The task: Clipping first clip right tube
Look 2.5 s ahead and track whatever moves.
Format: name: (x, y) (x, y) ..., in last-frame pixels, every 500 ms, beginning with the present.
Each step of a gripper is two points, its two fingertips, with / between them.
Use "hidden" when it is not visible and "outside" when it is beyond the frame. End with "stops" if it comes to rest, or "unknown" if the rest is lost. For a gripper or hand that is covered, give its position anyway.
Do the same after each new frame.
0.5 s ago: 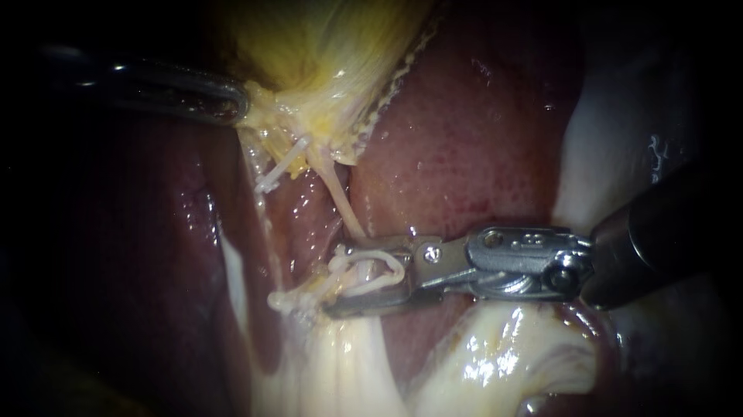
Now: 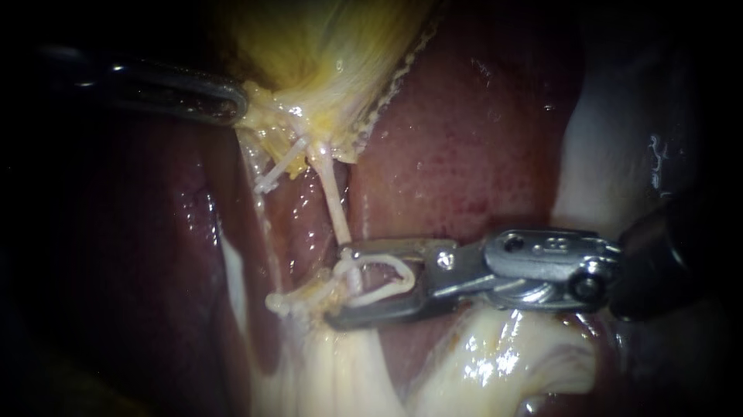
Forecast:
white surgical clip: (374, 278) (411, 255) (379, 275) (354, 295) (351, 306) (346, 306)
right gripper: (341, 249)/(326, 320) (377, 228)/(365, 294) (344, 251)/(333, 316) (316, 274)/(308, 335) (307, 294)/(306, 341) (297, 308)/(300, 331)

